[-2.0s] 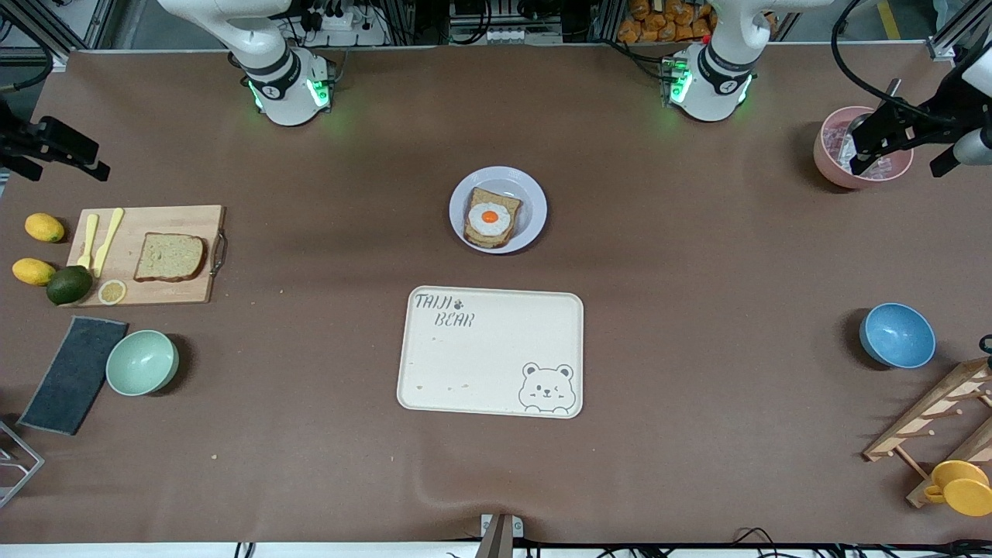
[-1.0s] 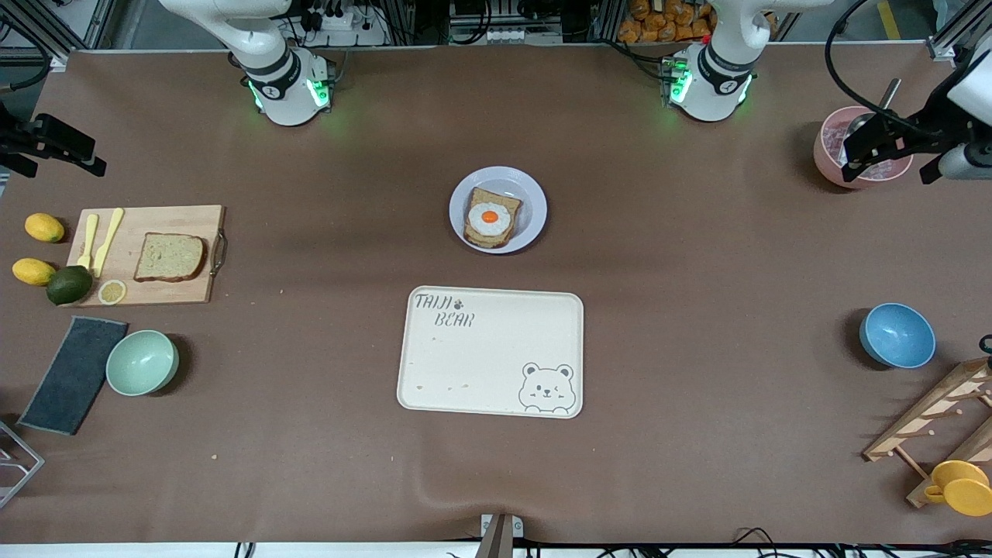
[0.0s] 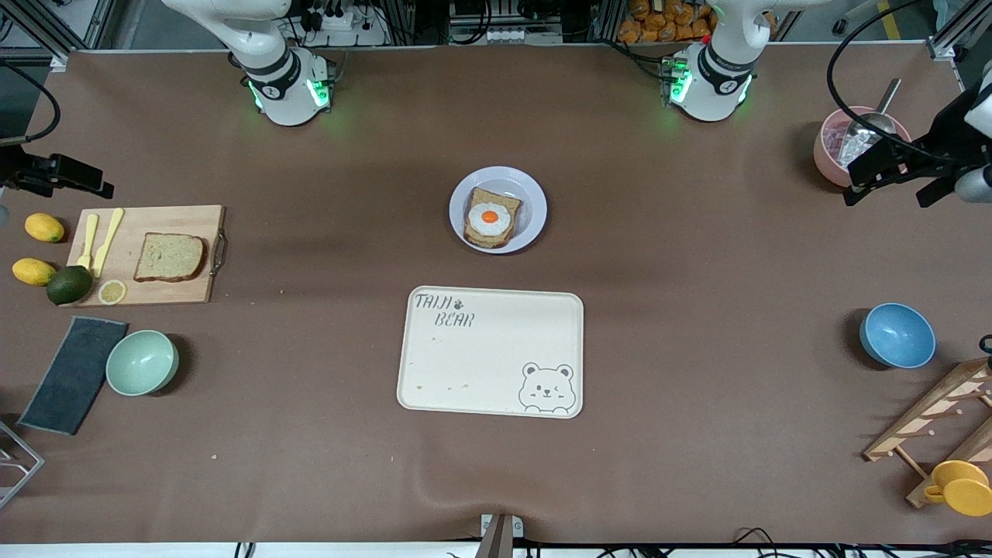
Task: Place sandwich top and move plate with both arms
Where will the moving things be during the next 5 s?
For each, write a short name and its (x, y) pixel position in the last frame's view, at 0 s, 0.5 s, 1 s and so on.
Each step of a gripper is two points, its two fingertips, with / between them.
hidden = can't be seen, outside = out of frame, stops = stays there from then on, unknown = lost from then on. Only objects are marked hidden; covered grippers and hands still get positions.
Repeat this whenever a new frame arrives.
plain bread slice: (169, 257) (169, 257) (169, 257) (169, 257) (169, 257) (169, 257) (170, 257) (181, 257) (211, 259) (273, 260) (350, 249)
robot's left gripper: (848, 201)/(915, 202) (791, 235)/(850, 238) (748, 254)/(803, 260) (711, 259)/(765, 268) (702, 257)/(756, 267) (685, 260)/(737, 269) (685, 269)/(736, 277) (688, 273)/(740, 281) (674, 271)/(721, 279) (672, 269)/(714, 279) (651, 268)/(692, 280)
robot's right gripper: (54, 191)/(110, 192) (43, 211)/(94, 208) (53, 230)/(95, 224) (102, 244)/(133, 240) (120, 254)/(145, 251) (136, 257)/(153, 255) (144, 258)/(149, 258) (153, 257)/(156, 257) (179, 261)/(181, 260) (246, 263)/(247, 262) (321, 252)/(322, 251)

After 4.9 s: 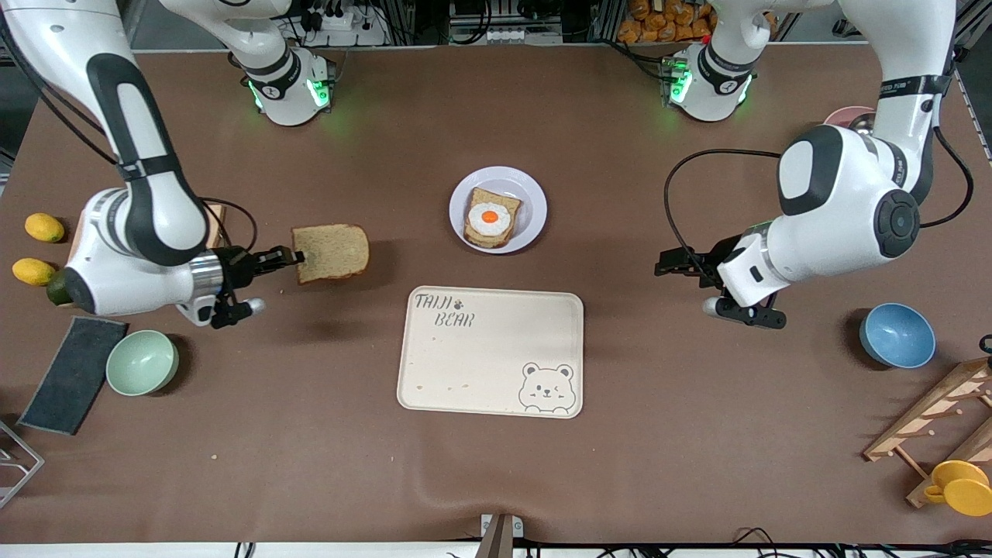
plain bread slice: (330, 253) (397, 240) (453, 229) (484, 217) (493, 211) stops
robot's left gripper: (657, 271)/(698, 281) (638, 267)/(679, 280) (625, 266)/(666, 280) (619, 265)/(660, 280) (619, 265)/(660, 280) (621, 261)/(661, 275) (593, 247)/(630, 261) (572, 240)/(602, 255) (555, 228)/(580, 247) (560, 199)/(578, 224) (556, 197)/(571, 221)
robot's right gripper: (302, 256)/(304, 255) (370, 247)/(372, 246) (437, 235)/(440, 234) (454, 218)/(456, 217) (468, 209)/(471, 208) (458, 213)/(476, 208) (434, 222)/(464, 216) (348, 247)/(383, 242) (253, 265)/(288, 261) (185, 275)/(222, 268) (116, 258)/(163, 246)

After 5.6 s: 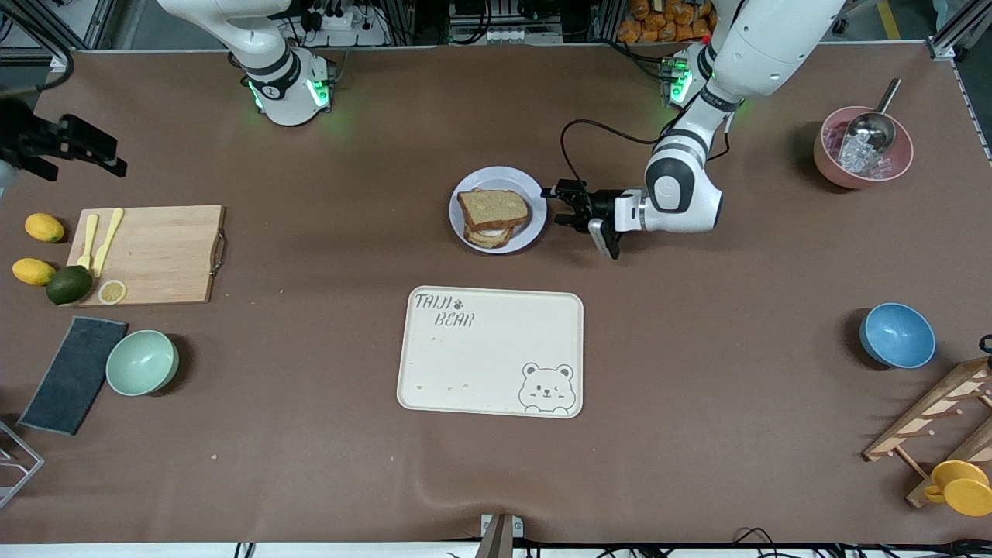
plain bread slice: (493, 211) (493, 211) (493, 211) (494, 193) (491, 186) (491, 191) (495, 202) (502, 220) (508, 236) (517, 271) (521, 307)
white round plate: (498, 209) (498, 209) (498, 209) (495, 204) (494, 202) (497, 206) (502, 216) (511, 233) (519, 248) (531, 280) (538, 314)
toast with fried egg: (491, 219) (491, 219) (491, 219) (489, 208) (488, 206) (490, 212) (495, 224) (505, 243) (514, 260) (528, 296) (538, 331)
robot's left gripper: (542, 194)/(554, 217) (535, 197)/(547, 219) (529, 194)/(540, 215) (532, 205)/(534, 208) (531, 204)/(532, 206) (534, 206)/(534, 207) (538, 211)/(538, 212) (548, 225)/(548, 226) (554, 231)/(555, 232) (567, 264)/(568, 265) (573, 292)/(573, 293)
robot's right gripper: (60, 176)/(123, 171) (32, 183)/(98, 182) (20, 209)/(88, 208) (23, 208)/(91, 208) (25, 207)/(92, 206) (26, 203)/(92, 203) (27, 201)/(93, 201) stops

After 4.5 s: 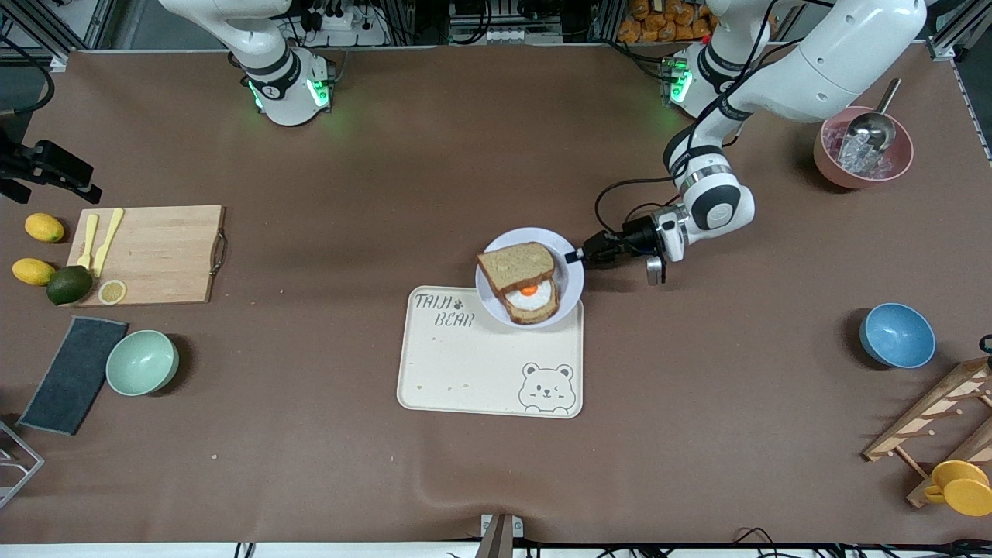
plain bread slice: (516, 268) (521, 306) (521, 317) (521, 328) (522, 341) (506, 340) stops
white round plate: (530, 277) (538, 314) (538, 323) (538, 333) (539, 347) (521, 347) stops
toast with fried egg: (527, 293) (538, 331) (538, 341) (538, 352) (540, 364) (521, 364) stops
robot's left gripper: (566, 261)/(567, 262) (572, 291)/(572, 291) (573, 304)/(573, 304) (570, 309)/(570, 310) (572, 321)/(572, 321) (553, 322)/(553, 322) (562, 329)/(565, 330) (568, 325)/(575, 327) (580, 327)/(588, 323) (609, 335)/(629, 337) (681, 360)/(713, 369)

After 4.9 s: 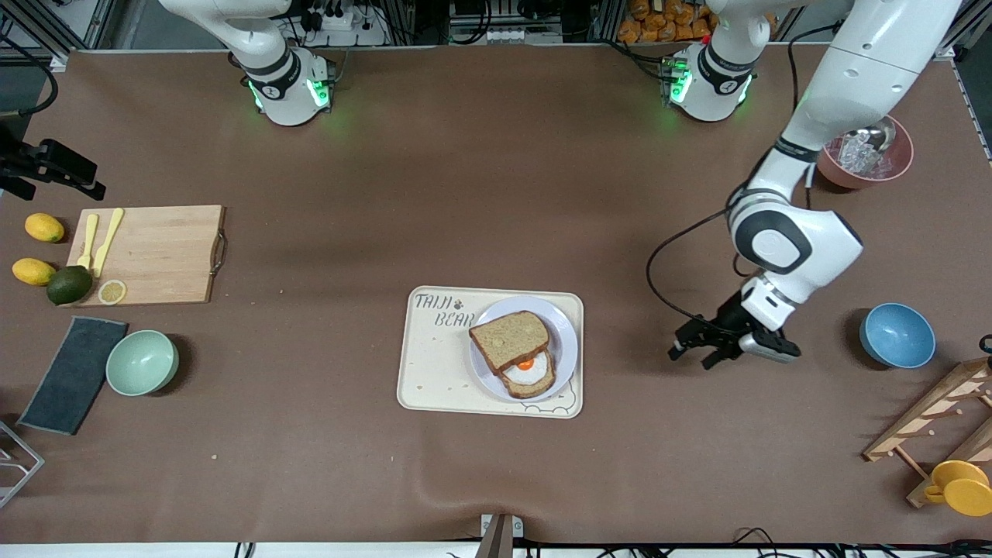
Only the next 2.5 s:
robot's left gripper: (671, 358)/(701, 366) (737, 365)/(774, 381) (777, 352)/(824, 367) (793, 284)/(851, 290) (796, 188)/(862, 186) (829, 183)/(895, 179)

